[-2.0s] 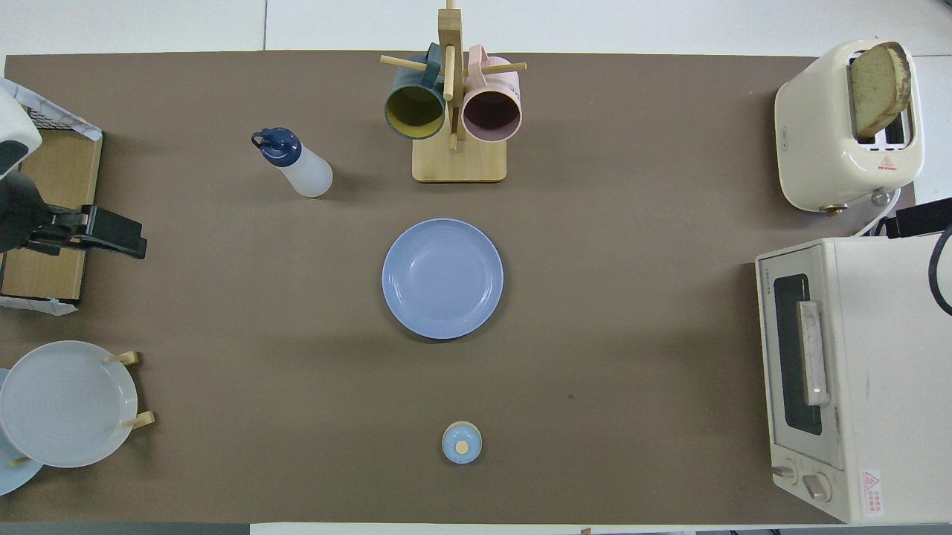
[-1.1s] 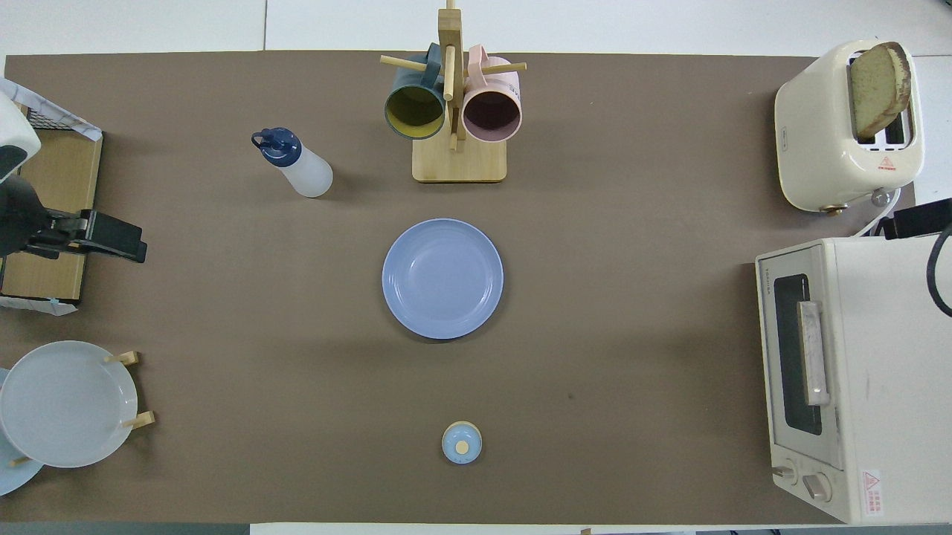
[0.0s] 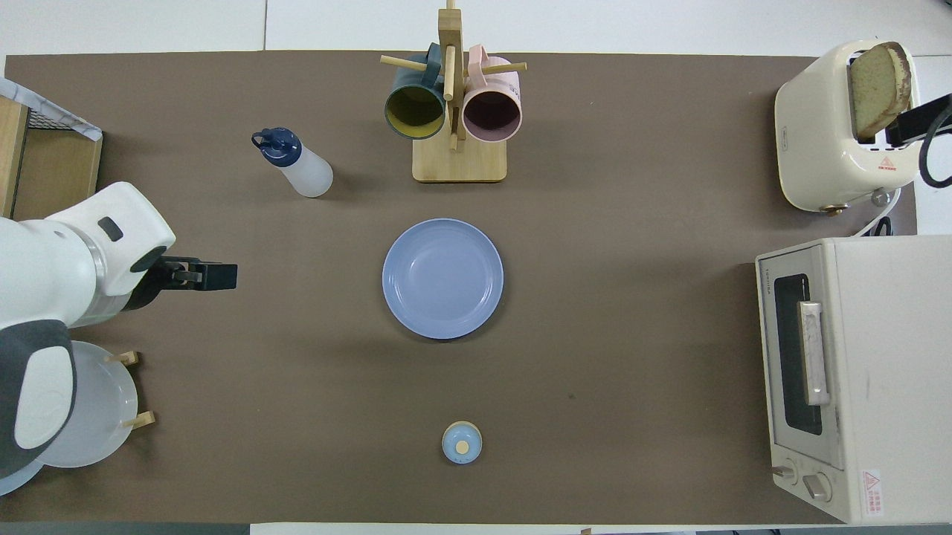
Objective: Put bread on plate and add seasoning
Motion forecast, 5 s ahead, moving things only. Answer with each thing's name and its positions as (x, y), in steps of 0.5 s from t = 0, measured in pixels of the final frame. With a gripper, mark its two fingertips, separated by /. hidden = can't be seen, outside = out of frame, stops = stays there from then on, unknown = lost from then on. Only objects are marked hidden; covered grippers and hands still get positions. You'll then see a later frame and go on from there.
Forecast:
slice of bread: (879, 91) (879, 91) (879, 91) (880, 91) (892, 90) (786, 144) (575, 203) (440, 261) (458, 284) (463, 284) (466, 284)
robot's left gripper: (227, 269)/(156, 264) (294, 260)/(232, 255) (319, 233)/(265, 229) (322, 220)/(268, 217) (329, 208)/(278, 206) (322, 195)/(269, 196) (337, 188)/(284, 191) (326, 177)/(273, 181) (327, 158)/(272, 162) (328, 154)/(274, 157) (321, 152)/(267, 156)
robot's right gripper: outside/(896, 136) outside/(934, 70) (940, 56)/(869, 73) (901, 79)/(874, 87) (923, 82)/(914, 86) (805, 121)/(799, 124) (586, 186)/(581, 186) (446, 258)/(441, 258) (475, 291)/(472, 291) (503, 281)/(476, 281) (529, 262)/(484, 259)

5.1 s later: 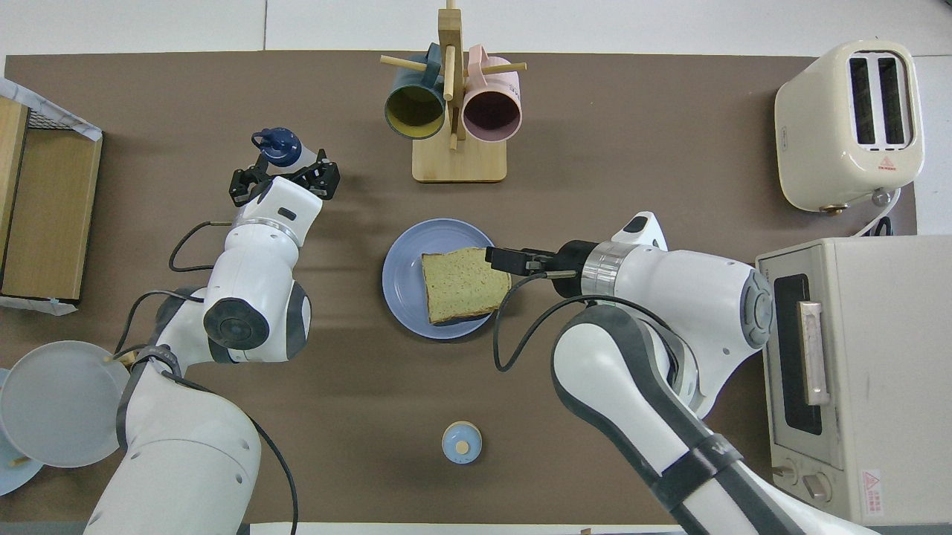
seasoning bottle with blue cap: (296, 163) (296, 163) (288, 161) (270, 143) (259, 159) (283, 219) (303, 273) (318, 304) (340, 318) (357, 331) (358, 333)
robot's left gripper: (319, 151)/(265, 156) (319, 152)/(265, 157) (302, 149)/(276, 151) (279, 125)/(253, 126) (274, 155)/(247, 153) (307, 221)/(283, 213) (308, 286)/(290, 266) (335, 321)/(323, 295) (354, 340)/(346, 311) (362, 350)/(357, 320) (363, 351)/(359, 320)
robot's right gripper: (534, 258)/(488, 255) (534, 245)/(487, 236) (535, 243)/(476, 231) (502, 286)/(435, 265) (484, 287)/(422, 259) (482, 285)/(422, 257) (479, 283)/(423, 257) (455, 278)/(399, 249) (436, 286)/(379, 265) (430, 285)/(376, 270) (413, 286)/(378, 277)

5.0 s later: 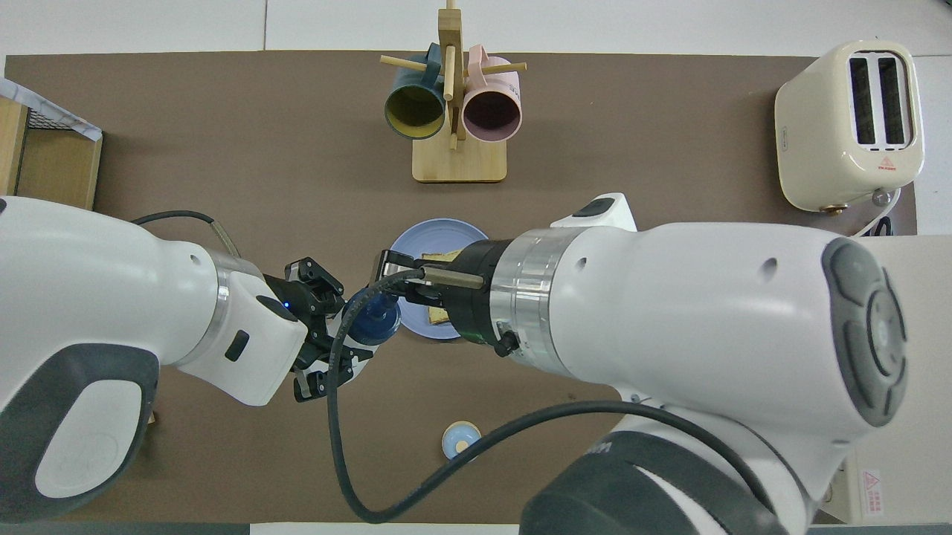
seasoning bottle with blue cap: (359, 333) (359, 334) (360, 334) (362, 332) (363, 331) (363, 332) (357, 333) (338, 330) (318, 324) (308, 314) (323, 296)
robot's left gripper: (363, 351)/(359, 320) (365, 352)/(361, 321) (366, 352)/(362, 321) (369, 352)/(365, 320) (370, 353)/(367, 321) (378, 359)/(375, 328) (355, 352)/(352, 321) (324, 354)/(320, 323) (318, 347)/(314, 317) (324, 323)/(321, 294) (333, 305)/(331, 279)
robot's right gripper: (413, 286)/(378, 277) (400, 285)/(386, 281) (396, 281)/(392, 280) (412, 259)/(409, 258) (430, 246)/(420, 243) (550, 220)/(483, 211) (767, 203)/(691, 205) (872, 218)/(788, 219) (895, 215)/(809, 214) (928, 223)/(841, 223) (949, 256)/(861, 252)

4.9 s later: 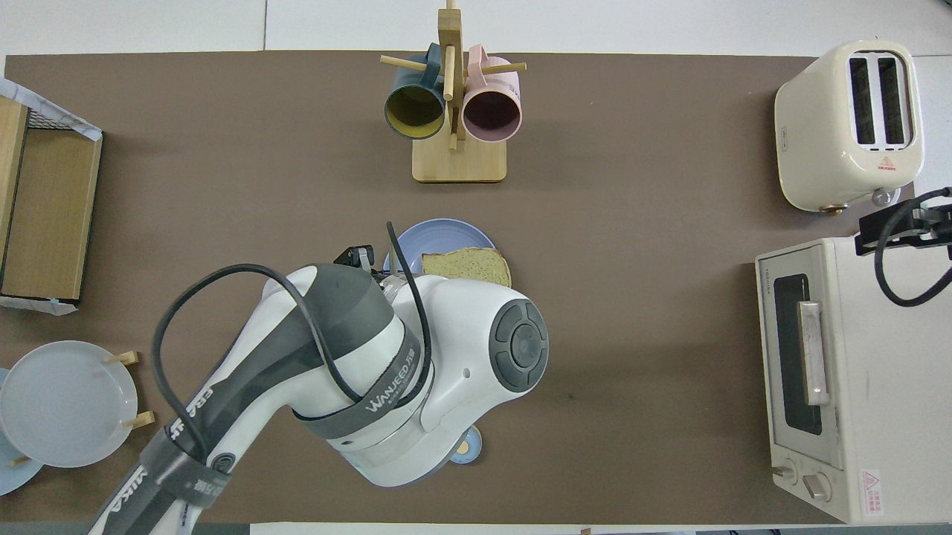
seasoning bottle with blue cap: (317, 302) (340, 282) (338, 267) (329, 273) (330, 268) (329, 250) (350, 265) (346, 260) (343, 250) (389, 291) (351, 265)
robot's left gripper: (333, 308)/(330, 282) (341, 285)/(338, 261) (332, 272)/(330, 248) (321, 280)/(318, 256) (317, 273)/(315, 249) (329, 263)/(328, 240) (388, 313)/(389, 290) (336, 266)/(334, 243) (326, 251)/(323, 228) (387, 302)/(387, 279) (338, 269)/(334, 246)

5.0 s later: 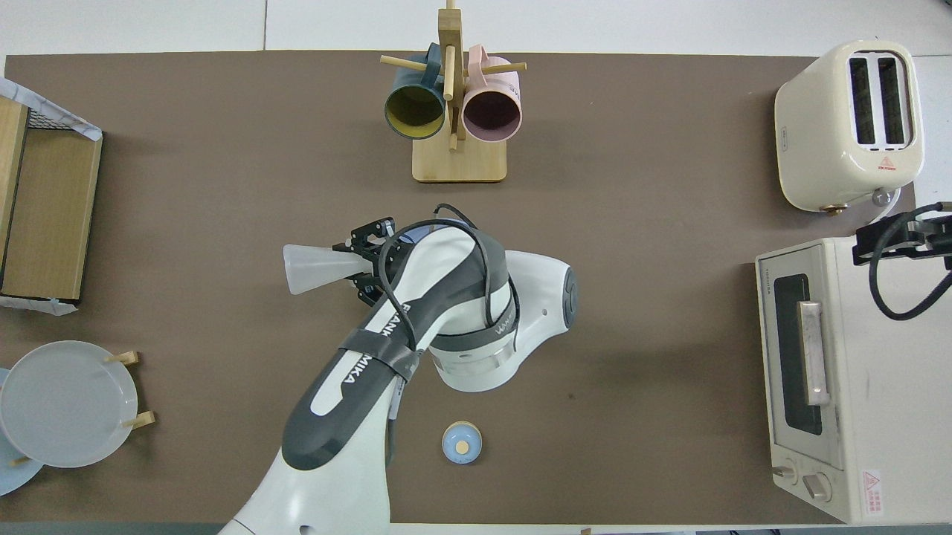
seasoning bottle with blue cap: (350, 265) (315, 240) (292, 214) (256, 188) (237, 165) (230, 129) (237, 115) (259, 120) (271, 132) (277, 137) (277, 140)
robot's left gripper: (337, 268)/(333, 245) (312, 242)/(306, 219) (295, 238)/(283, 214) (271, 217)/(249, 195) (251, 171)/(223, 156) (240, 124)/(210, 118) (254, 105)/(228, 104) (273, 112)/(250, 110) (282, 123)/(260, 121) (289, 129)/(268, 126) (287, 132)/(267, 129)

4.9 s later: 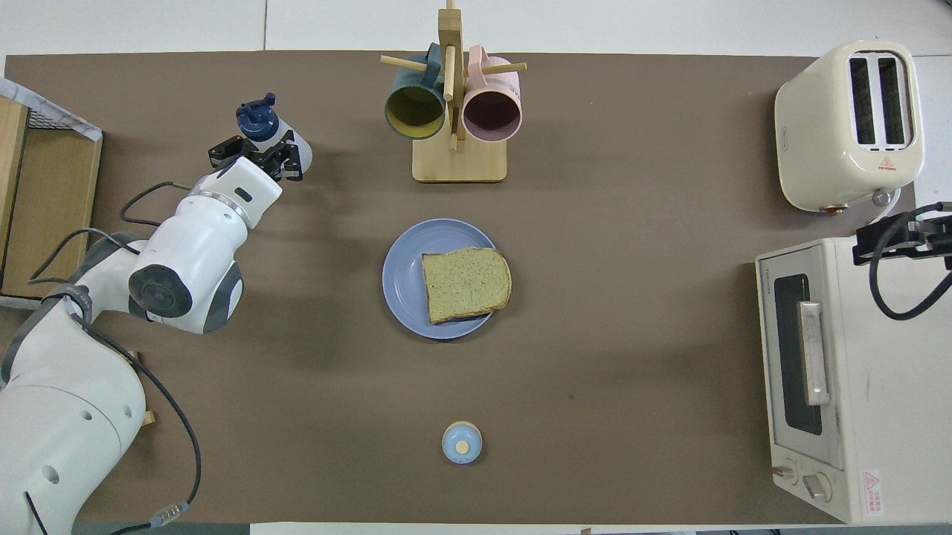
robot's left gripper: (287, 132)/(266, 129) (296, 137)/(252, 130) (299, 140)/(246, 132) (299, 156)/(245, 148) (293, 181)/(239, 173) (291, 207)/(228, 196) (263, 225)/(190, 217) (184, 212)/(96, 215) (99, 200)/(7, 215) (131, 200)/(48, 216) (141, 218)/(64, 226)

